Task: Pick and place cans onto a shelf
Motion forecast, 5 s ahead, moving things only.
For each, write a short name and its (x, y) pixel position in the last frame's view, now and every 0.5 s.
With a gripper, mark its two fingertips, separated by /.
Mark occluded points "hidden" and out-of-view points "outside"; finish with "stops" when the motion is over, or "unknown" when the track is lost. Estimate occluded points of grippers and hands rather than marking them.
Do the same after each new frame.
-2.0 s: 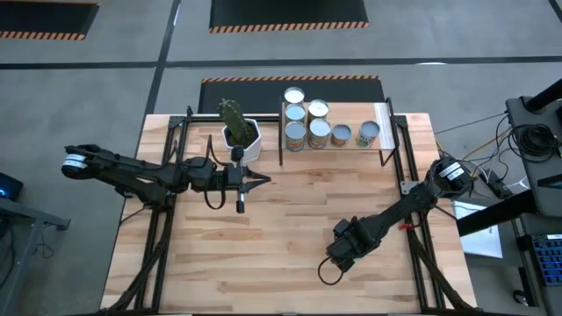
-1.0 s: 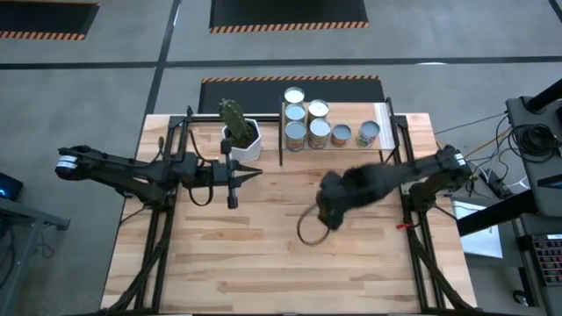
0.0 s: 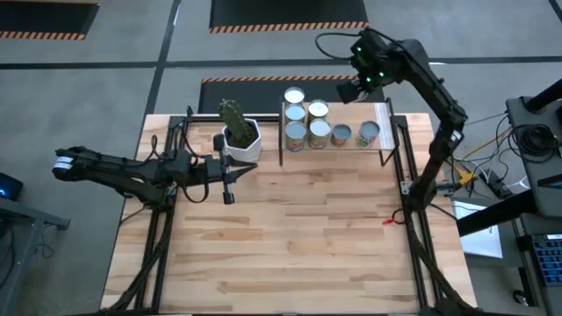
small tin can: (358, 90) (352, 99) (346, 108) (344, 112) (344, 112) (344, 112) (343, 113) (341, 114) (339, 117) stops
robot's right gripper: (346, 95)/(360, 88) (336, 104)/(348, 97) (335, 107)/(348, 100) (336, 113)/(350, 105) (346, 102)/(360, 93) (357, 101)/(363, 97) (352, 105)/(353, 104) (348, 108)/(349, 107) (351, 101)/(352, 100) (341, 106)/(342, 105) (337, 110)/(339, 109)

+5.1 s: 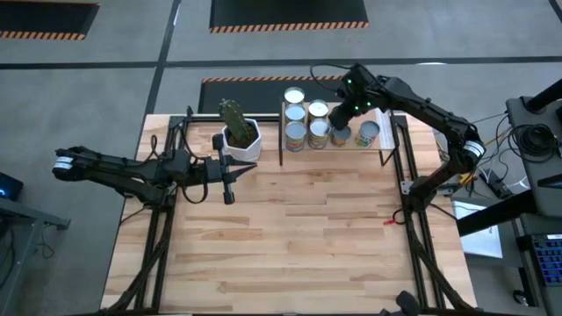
robot's left gripper: (257, 164)/(257, 164) (257, 164)/(257, 164) (257, 164)/(257, 164) (257, 164)/(257, 164) (236, 163)/(236, 163) (229, 188)/(229, 188) (221, 187)/(221, 187) (208, 184)/(208, 184) (210, 188)/(210, 188) (218, 193)/(218, 193) (220, 189)/(220, 189)
robot's right gripper: (338, 110)/(339, 109) (337, 116)/(338, 115) (337, 115)/(339, 114) (338, 109)/(339, 108) (337, 139)/(337, 137) (349, 172)/(349, 170) (358, 182)/(358, 180) (364, 194)/(363, 192) (365, 198)/(364, 196) (361, 202)/(360, 200) (356, 192)/(356, 190)

